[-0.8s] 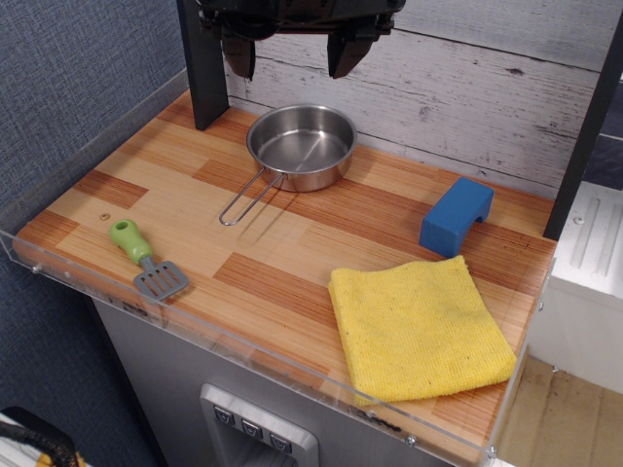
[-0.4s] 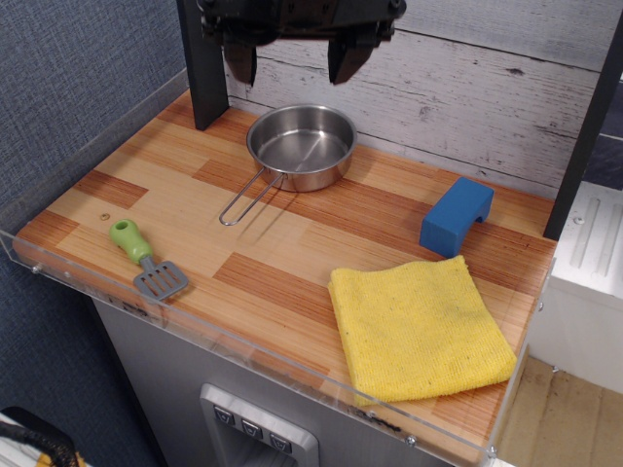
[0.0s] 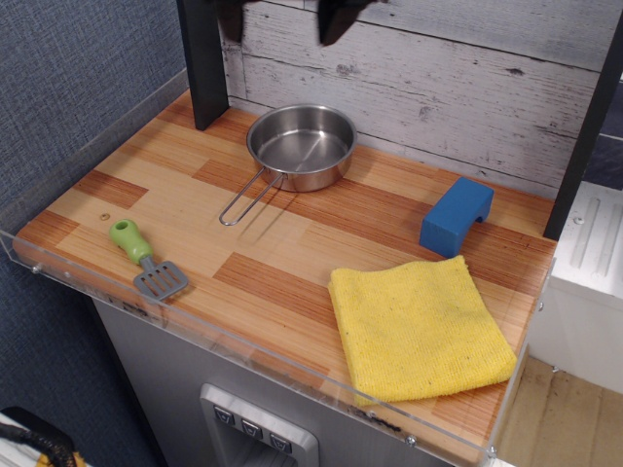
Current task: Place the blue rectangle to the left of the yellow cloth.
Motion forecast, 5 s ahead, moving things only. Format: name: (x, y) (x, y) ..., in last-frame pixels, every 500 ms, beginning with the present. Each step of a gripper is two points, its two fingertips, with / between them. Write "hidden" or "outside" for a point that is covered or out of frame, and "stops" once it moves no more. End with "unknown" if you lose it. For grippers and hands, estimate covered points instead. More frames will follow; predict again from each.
blue arch block: (457, 216) (457, 216) (457, 216) (457, 216) (457, 216) (457, 216) (457, 216) (457, 216) (457, 216) (451, 213) (441, 206)
black robot gripper: (237, 44)/(325, 45) (314, 60)/(403, 70) (353, 112)/(435, 126) (392, 165)/(467, 183) (399, 193)/(466, 212) (397, 200)/(461, 219) (410, 208)/(482, 228) (414, 214)/(484, 233) (408, 222)/(476, 242) (410, 231)/(464, 247) (404, 227)/(454, 240)

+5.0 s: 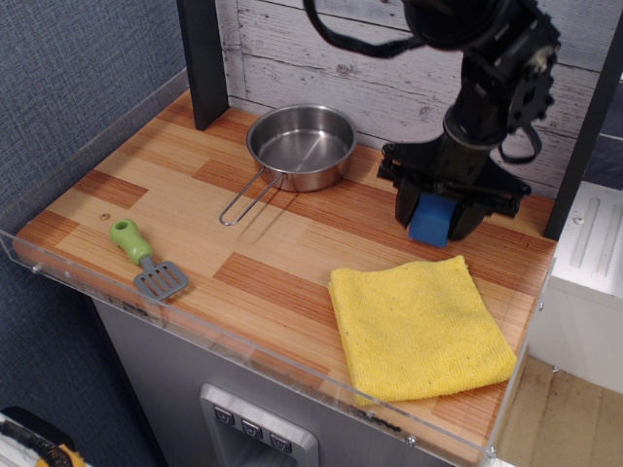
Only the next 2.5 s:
blue arch block: (441, 206) (376, 211) (311, 215) (257, 232) (258, 254) (262, 265)
black robot gripper: (404, 227)/(454, 240) (337, 233)/(389, 247) (269, 240)/(325, 253) (213, 258)/(271, 270) (216, 280)/(270, 293) (220, 290)/(272, 303)

